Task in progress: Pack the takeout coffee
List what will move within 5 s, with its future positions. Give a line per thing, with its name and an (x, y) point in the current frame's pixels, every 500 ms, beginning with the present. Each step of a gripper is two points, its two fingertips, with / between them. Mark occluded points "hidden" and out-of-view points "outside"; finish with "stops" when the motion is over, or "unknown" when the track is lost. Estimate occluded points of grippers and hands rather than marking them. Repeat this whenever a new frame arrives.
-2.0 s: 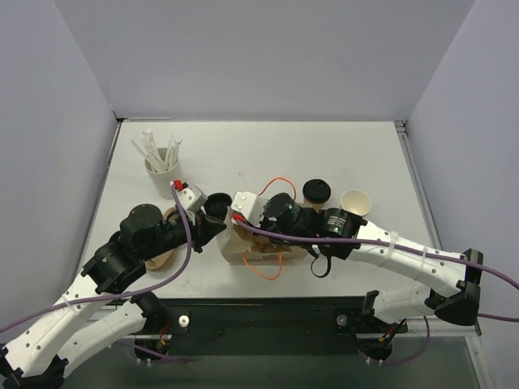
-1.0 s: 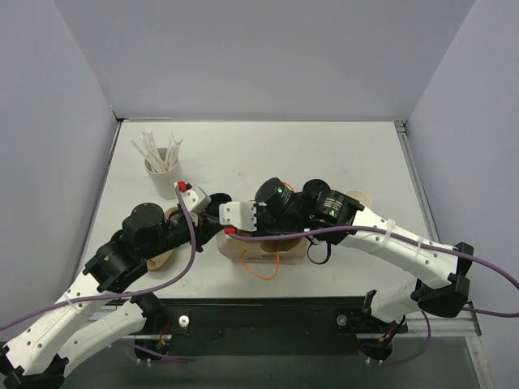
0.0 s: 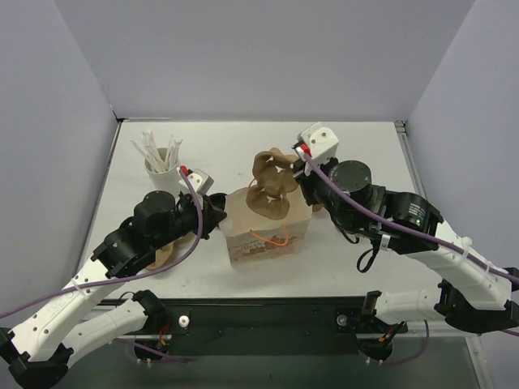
brown pulp cup carrier: (273, 183) (285, 167) (276, 170) (269, 172) (267, 172) (263, 176) (261, 177) (260, 177) (259, 183) stops
robot's left gripper: (226, 213)/(226, 213) (225, 210)/(225, 210) (213, 198)/(225, 201) (200, 187)/(217, 189) (205, 183)/(222, 186) (208, 183)/(224, 185) (216, 186)/(225, 187) (220, 184)/(222, 184) (220, 190)/(223, 189) stops
robot's right gripper: (296, 169)/(297, 168) (325, 165)/(325, 165) (310, 177)/(310, 178) (312, 179)/(312, 179) (310, 180)/(310, 180) (304, 184)/(304, 184) (302, 184)/(303, 184) (306, 182)/(316, 186) (287, 159)/(306, 159) (249, 185)/(271, 181) (253, 186)/(272, 182)

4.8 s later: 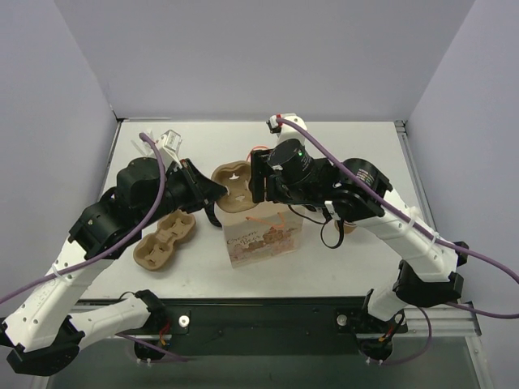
brown pulp cup carrier: (259, 183) (259, 182) (259, 186) (259, 192) (260, 200) (262, 203) (263, 204) stops
robot's left gripper: (223, 189)/(226, 188) (222, 189)/(225, 188) (203, 188)/(215, 185) (188, 193)/(201, 190) (195, 195)/(208, 192) (199, 197)/(212, 194) (207, 196)/(220, 194) (213, 194)/(227, 192) stops
robot's right gripper: (253, 187)/(273, 183) (253, 186)/(267, 182) (254, 190)/(265, 187) (255, 194)/(265, 192) (255, 206)/(265, 204) (258, 210)/(268, 208) (259, 210)/(268, 208) (259, 210)/(268, 208) (259, 210)/(269, 208) (261, 209)/(271, 208) (265, 209)/(275, 208)

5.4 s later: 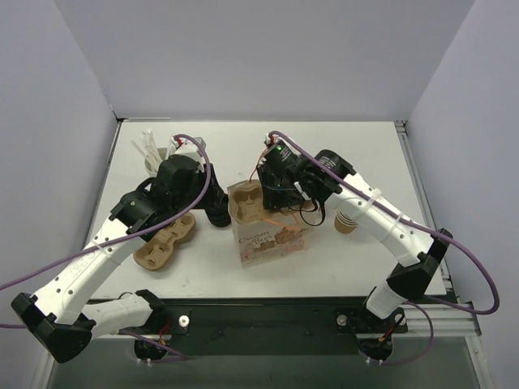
paper bag with orange handles: (270, 220) (277, 218) (277, 219) (277, 219) (278, 218) (279, 218) (281, 196) (281, 177) (276, 173) (270, 172) (271, 172)
brown pulp cup carrier: (270, 201) (277, 201) (276, 206) (276, 211) (277, 213) (278, 216) (286, 196) (282, 180) (277, 180) (272, 182) (273, 182)
robot's left gripper: (210, 193)/(223, 192) (210, 193)/(223, 192) (216, 191)/(229, 191) (224, 199)/(237, 200) (215, 199)/(229, 200) (201, 186)/(217, 186) (212, 194)/(228, 195) (225, 193)/(239, 195) (224, 187)/(240, 189) (219, 168)/(235, 170) (208, 168)/(225, 170)
robot's right gripper: (268, 205)/(278, 204) (276, 207)/(286, 206) (278, 209)/(288, 208) (275, 213)/(285, 212) (277, 222)/(288, 221) (269, 223)/(294, 220) (273, 201)/(297, 200) (277, 202)/(300, 200) (279, 193)/(300, 192) (289, 167)/(309, 170) (286, 169)/(300, 171)

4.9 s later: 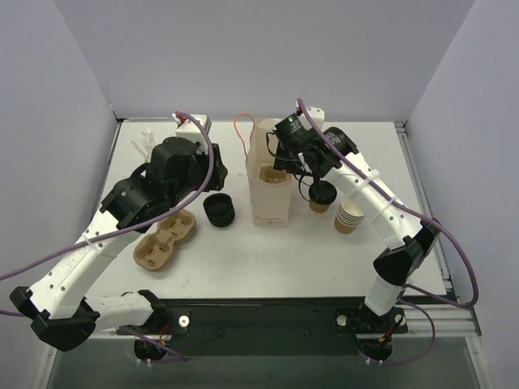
paper bag with orange handles: (271, 172) (272, 172) (275, 190) (270, 224) (270, 231) (269, 231) (263, 236) (255, 249) (253, 248) (252, 248) (254, 245)
brown pulp cup carrier: (272, 182) (274, 182) (281, 200) (272, 234) (272, 240) (271, 240) (266, 239) (257, 243) (253, 240) stops
robot's left gripper: (210, 168)/(227, 170) (205, 167)/(222, 171) (193, 154)/(214, 160) (219, 161)/(238, 170) (237, 182)/(252, 192) (242, 191)/(248, 196) (239, 200)/(239, 200) (226, 206)/(226, 206) (224, 210)/(224, 210) (222, 213)/(222, 213) (224, 214)/(224, 214)
robot's right gripper: (285, 166)/(301, 169) (294, 171)/(294, 171) (298, 185)/(298, 185) (301, 216)/(301, 216) (303, 225)/(303, 225) (303, 224)/(303, 224) (297, 207)/(312, 197) (315, 171)/(340, 167) (319, 175)/(345, 174) (312, 192)/(335, 186) (313, 193)/(336, 186)

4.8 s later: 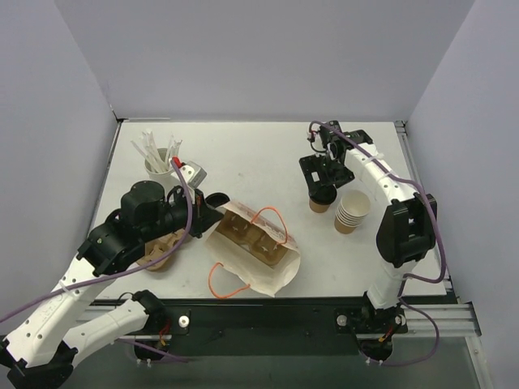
paper bag with orange handles: (252, 247) (257, 239) (260, 243) (261, 240) (266, 231) (269, 232) (267, 240) (272, 232) (278, 232) stops
brown pulp cup carrier: (252, 237) (255, 235) (259, 237) (260, 236) (264, 234) (269, 236) (267, 234) (271, 226) (275, 228) stops
brown coffee cup with black lid: (321, 197) (321, 197) (321, 197) (323, 191) (323, 146) (297, 175) (268, 221) hidden hidden hidden hidden
robot's left gripper: (223, 214)/(223, 214) (226, 214)/(226, 214) (226, 214)/(226, 214) (228, 212)/(228, 212) (235, 204)/(235, 204) (239, 203)/(239, 203) (242, 201)/(242, 201) (245, 207)/(245, 207) (246, 211)/(246, 211) (245, 216)/(245, 216) (242, 216)/(242, 216)
robot's right gripper: (312, 193)/(335, 187) (313, 193)/(335, 186) (313, 195)/(333, 188) (317, 191)/(335, 186) (326, 148)/(349, 139) (299, 197)/(315, 176) (272, 237)/(286, 212) (273, 247)/(283, 223) (284, 247)/(294, 225) (287, 248)/(295, 226) (283, 243)/(289, 222)

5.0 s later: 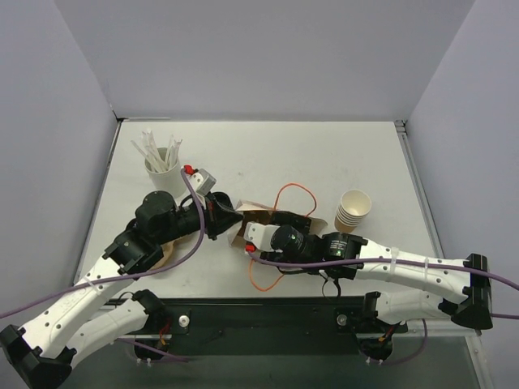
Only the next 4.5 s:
robot's left gripper: (243, 215)/(243, 215) (249, 211)/(249, 211) (251, 212)/(251, 212) (245, 222)/(245, 222) stops
robot's right gripper: (283, 244)/(289, 222) (294, 232)/(300, 210) (302, 234)/(308, 213) (298, 238)/(302, 217) (299, 232)/(303, 212) (299, 231)/(303, 211) (296, 230)/(300, 210) (289, 239)/(292, 217) (283, 235)/(286, 215) (288, 231)/(292, 212)

